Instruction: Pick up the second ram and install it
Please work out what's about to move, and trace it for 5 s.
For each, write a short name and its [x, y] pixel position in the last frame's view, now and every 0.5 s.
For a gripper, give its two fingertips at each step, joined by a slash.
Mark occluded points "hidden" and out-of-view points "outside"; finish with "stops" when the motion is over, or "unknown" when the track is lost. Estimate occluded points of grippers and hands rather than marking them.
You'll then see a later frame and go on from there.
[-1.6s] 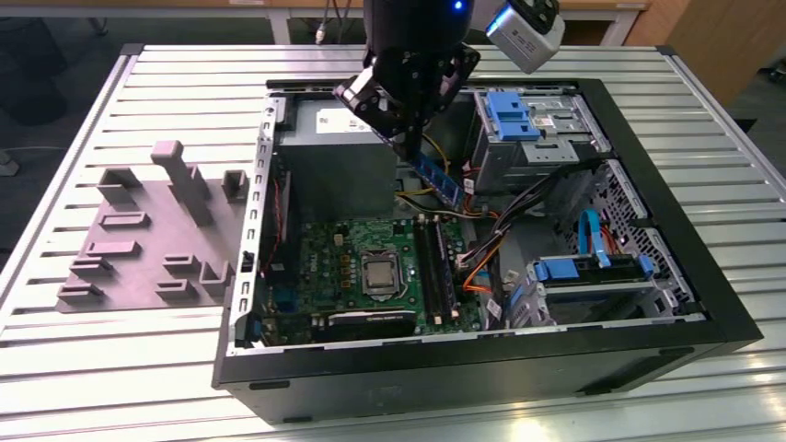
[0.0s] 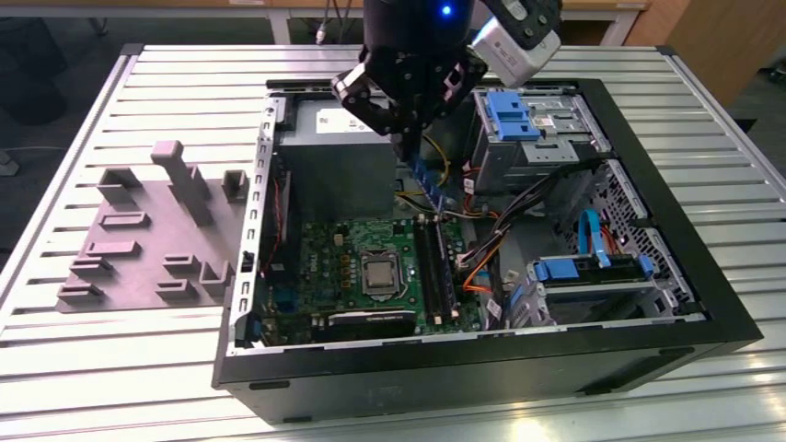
blue RAM stick: [411, 160] [411, 161] [410, 162] [409, 163] [409, 163] [411, 165] [422, 171] [424, 174] [425, 176] [426, 180] [427, 184]
gripper: [409, 164]/[405, 165] [409, 165]/[405, 166] [409, 167]/[405, 167] [409, 168]/[405, 168] [408, 169]/[405, 169] [409, 169]/[406, 169] [421, 173]/[418, 173] [424, 176]/[420, 176] [424, 176]/[420, 176] [424, 179]/[420, 179] [425, 183]/[421, 183]

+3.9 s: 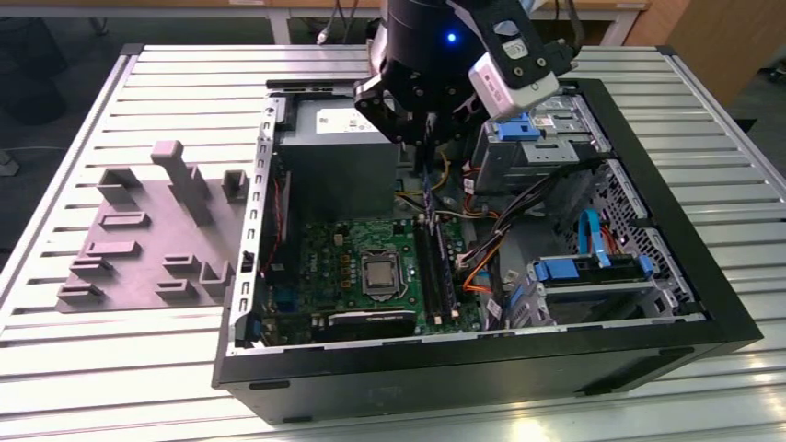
blue RAM stick: [425, 176] [426, 179] [427, 183] [428, 187] [429, 190] [430, 193] [429, 199] [429, 205] [429, 210] [429, 214] [429, 219]
gripper: [424, 176]/[420, 176] [424, 177]/[420, 177] [425, 182]/[421, 182] [426, 186]/[422, 186] [426, 187]/[422, 187] [428, 188]/[424, 189] [427, 194]/[424, 194] [427, 201]/[423, 201] [427, 206]/[424, 206] stops

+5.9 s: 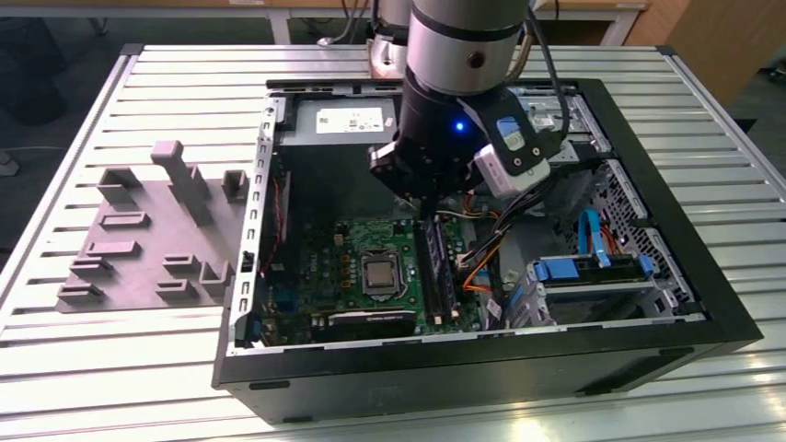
blue RAM stick: [430, 226] [429, 230] [429, 234] [429, 239] [429, 243] [430, 246] [431, 249] [432, 250] stops
gripper: [428, 220]/[424, 221] [427, 225]/[424, 226] [427, 231]/[424, 231] [428, 235]/[424, 235] [428, 239]/[425, 239] [430, 243]/[427, 243] [430, 244]/[427, 244] [432, 246]/[429, 246] [433, 250]/[430, 250] stops

